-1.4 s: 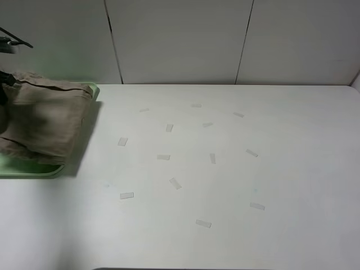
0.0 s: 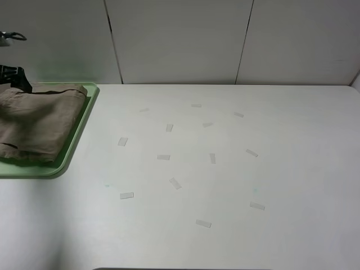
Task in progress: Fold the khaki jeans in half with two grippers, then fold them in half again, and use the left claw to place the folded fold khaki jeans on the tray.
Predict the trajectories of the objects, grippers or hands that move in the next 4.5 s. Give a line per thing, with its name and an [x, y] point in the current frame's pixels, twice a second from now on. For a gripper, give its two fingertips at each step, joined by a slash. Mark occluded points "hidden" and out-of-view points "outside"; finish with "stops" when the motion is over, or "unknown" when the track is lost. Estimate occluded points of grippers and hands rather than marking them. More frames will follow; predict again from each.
left gripper: [31, 93]/[28, 93] [19, 71]/[17, 71] outside outside outside outside outside outside outside outside

